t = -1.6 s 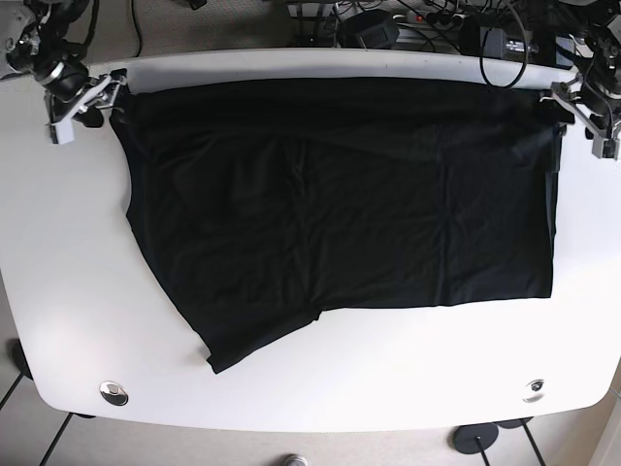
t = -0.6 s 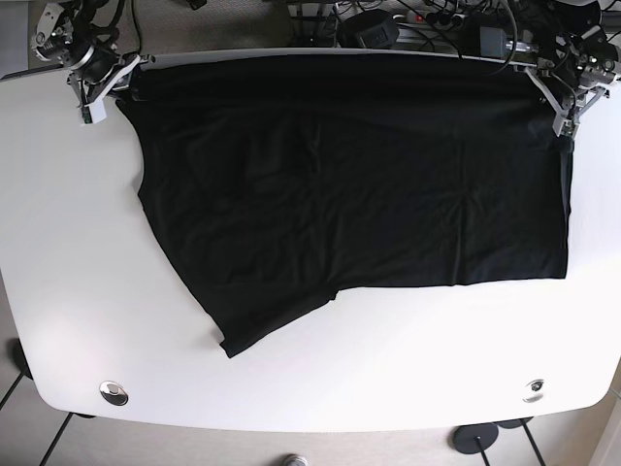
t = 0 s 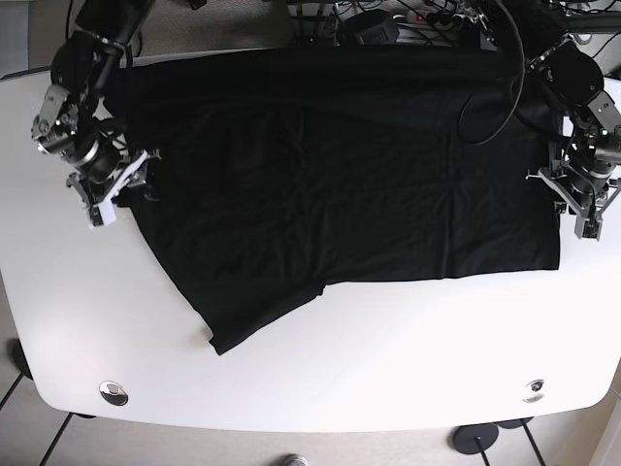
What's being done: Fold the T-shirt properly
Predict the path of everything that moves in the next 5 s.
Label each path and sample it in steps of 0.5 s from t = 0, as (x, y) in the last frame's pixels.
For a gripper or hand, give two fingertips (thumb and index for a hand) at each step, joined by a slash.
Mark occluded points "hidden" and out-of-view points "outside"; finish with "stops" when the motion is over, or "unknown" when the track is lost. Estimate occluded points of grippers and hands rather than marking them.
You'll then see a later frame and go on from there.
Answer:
black T-shirt: (336, 175) (336, 175) (336, 175) (336, 175) (336, 175) (338, 162) (335, 142) (328, 124) (328, 124) (329, 124) (333, 119)
robot's left gripper: (571, 211)/(560, 210) (577, 231)/(552, 228) (586, 243)/(563, 242) (575, 226)/(553, 234) (533, 251)/(531, 251) (554, 267)/(552, 267) (564, 203)/(563, 203) (565, 170)/(550, 169) (548, 168)/(532, 167) (549, 148)/(534, 148) (549, 148)/(534, 148)
robot's right gripper: (156, 199)/(128, 205) (186, 285)/(147, 283) (205, 275)/(187, 274) (195, 271)/(193, 271) (195, 271)/(193, 271) (151, 280)/(148, 280) (132, 193)/(130, 193) (145, 147)/(115, 152) (182, 206)/(143, 212) (215, 206)/(203, 208) (163, 168)/(161, 168)

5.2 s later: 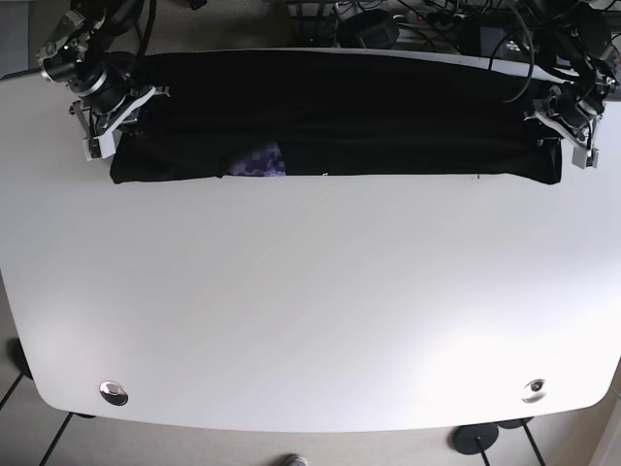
black T-shirt: (335, 116) (331, 131) (327, 146) (325, 162) (324, 178) (323, 194) (306, 196) (284, 195) (262, 194) (267, 197) (268, 198)
robot's left gripper: (549, 148)/(534, 149) (562, 181)/(544, 179) (522, 146)/(511, 146) (502, 206)/(496, 206) (564, 224)/(538, 227) (545, 202)/(520, 208) (531, 213)/(528, 213) (371, 222)/(367, 220) (330, 224)/(314, 214) (265, 230)/(243, 204) (420, 248)/(401, 240)
robot's right gripper: (146, 135)/(142, 136) (150, 155)/(108, 155) (184, 130)/(174, 131) (159, 187)/(155, 187) (153, 204)/(148, 203) (153, 203)/(149, 202) (153, 203)/(149, 202) (153, 203)/(149, 202) (154, 203)/(150, 202) (166, 208)/(162, 208) (236, 244)/(230, 247)

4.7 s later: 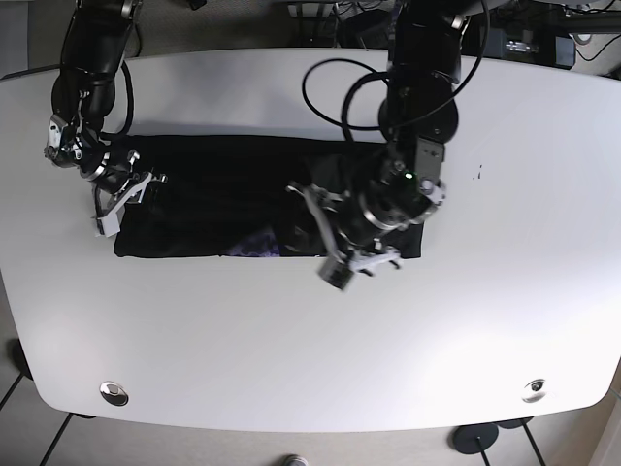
black T-shirt: (269, 198) (267, 198) (265, 198) (277, 198) (276, 198) (276, 198) (278, 196) (280, 197) (287, 212) (332, 216) (338, 216)
robot's left gripper: (330, 276)/(302, 257) (424, 228)/(415, 224) (419, 226)/(411, 223) (436, 233)/(428, 230) (434, 232)/(426, 228) (428, 253)/(419, 249) (413, 240)/(405, 236) (408, 226)/(400, 222) (391, 228)/(383, 224) (383, 227)/(376, 224) (399, 242)/(391, 238)
robot's right gripper: (165, 213)/(160, 213) (323, 211)/(318, 216) (299, 168)/(294, 173) (353, 224)/(347, 227) (272, 246)/(266, 247) (129, 248)/(101, 231) (165, 206)/(142, 191) (164, 202)/(161, 201) (219, 244)/(215, 246) (354, 228)/(350, 231) (361, 228)/(350, 233)

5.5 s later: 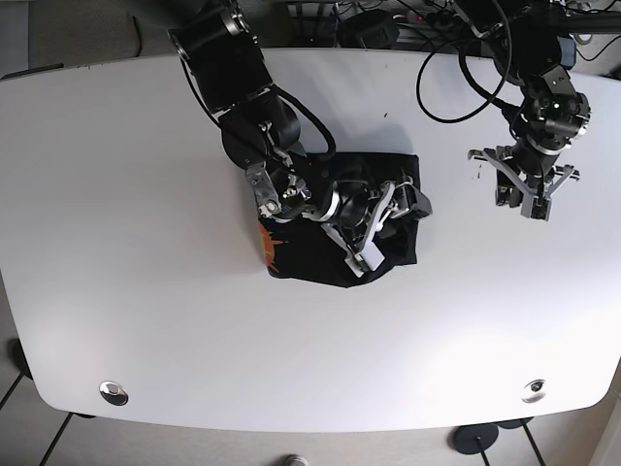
black T-shirt: (339, 217) (341, 216) (353, 217) (366, 216) (360, 216) (349, 222) (347, 236) (358, 239) (396, 234) (537, 202) (613, 161)
robot's left gripper: (513, 214)/(504, 212) (496, 219)/(487, 216) (442, 239)/(433, 234) (411, 199)/(403, 194) (418, 206)/(410, 200) (413, 183)/(405, 178) (426, 266)/(419, 264) (422, 300)/(392, 291) (375, 255)/(343, 246) (566, 204)/(540, 197) outside/(619, 178)
robot's right gripper: (421, 216)/(388, 230) (363, 221)/(327, 238) (360, 223)/(342, 230) (323, 276)/(306, 278) (287, 261)/(273, 263) (283, 280)/(270, 282) (271, 227)/(259, 230) (297, 208)/(284, 213) (252, 226)/(240, 227) (258, 237)/(245, 239) (254, 222)/(242, 225)

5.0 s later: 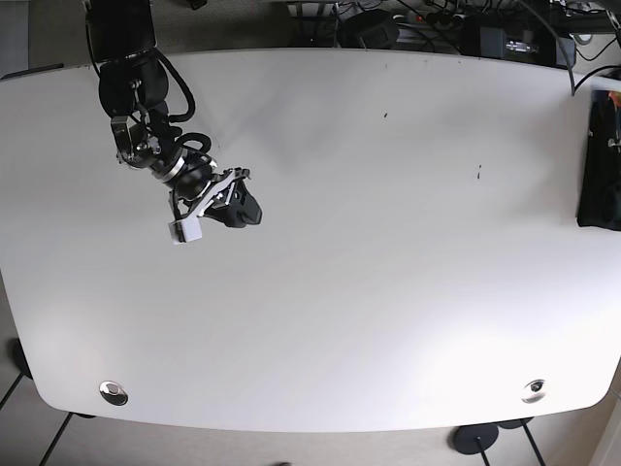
black T-shirt: (613, 161) (613, 161) (613, 161) (613, 161) (613, 161) (613, 161) (613, 161) (613, 161) (613, 161) (613, 161) (609, 228)
beige T-shirt: hidden hidden hidden (301, 307) (304, 308) (302, 287) (296, 204) (296, 200) (296, 201) (294, 204) (295, 206)
human hand: outside outside outside (357, 345)/(396, 321) outside outside outside outside outside outside (616, 290)/(616, 299)
robot's left gripper: outside/(619, 178) (522, 254)/(494, 236) (412, 216)/(376, 197) (440, 178)/(404, 163) (436, 188)/(401, 174) (450, 213)/(414, 202) (430, 207)/(395, 193) (448, 207)/(414, 195) (445, 202)/(411, 189) (441, 198)/(406, 187) (438, 198)/(404, 187)
robot's right gripper: (254, 222)/(242, 225) (223, 218)/(209, 221) (198, 181)/(182, 186) (211, 161)/(194, 166) (272, 242)/(224, 263) (261, 256)/(255, 258) (272, 132)/(238, 149) (310, 245)/(255, 280) (355, 238)/(314, 265) (329, 251)/(288, 277) (320, 259)/(308, 265)

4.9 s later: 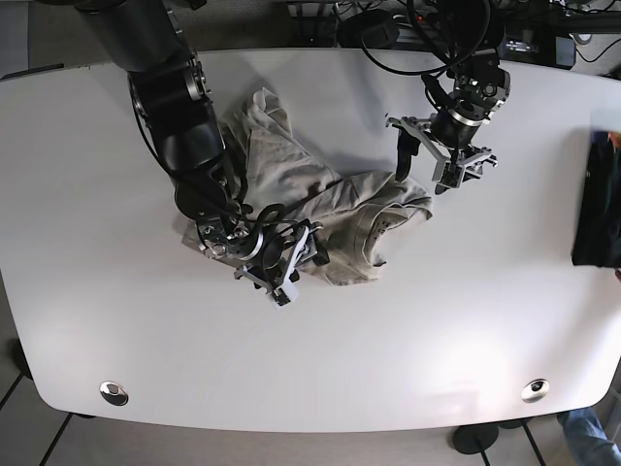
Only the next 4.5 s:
black T-shirt: (611, 201) (602, 335) (599, 372) hidden hidden hidden hidden hidden hidden hidden
beige T-shirt: (294, 204) (299, 214) (267, 301) (302, 346) (338, 392) (374, 437) (346, 311) (333, 254) (330, 243) (328, 234)
human hand: (617, 270)/(619, 278) (611, 371)/(604, 385) (605, 377)/(592, 391) outside outside outside outside outside outside outside
robot's left gripper: (440, 198)/(406, 187) (417, 199)/(383, 187) (344, 186)/(312, 167) (338, 248)/(307, 231) (317, 253)/(313, 251) (483, 459)/(479, 457) (446, 271)/(443, 268) (423, 185)/(420, 183) (428, 247)/(396, 227) (416, 315)/(387, 307)
robot's right gripper: (322, 258)/(295, 272) (318, 310)/(315, 311) (259, 433)/(255, 435) (256, 431)/(252, 432) (213, 444)/(209, 444) outside (162, 317)/(159, 317) (151, 188)/(148, 188) (147, 185)/(143, 185) (149, 190)/(146, 190)

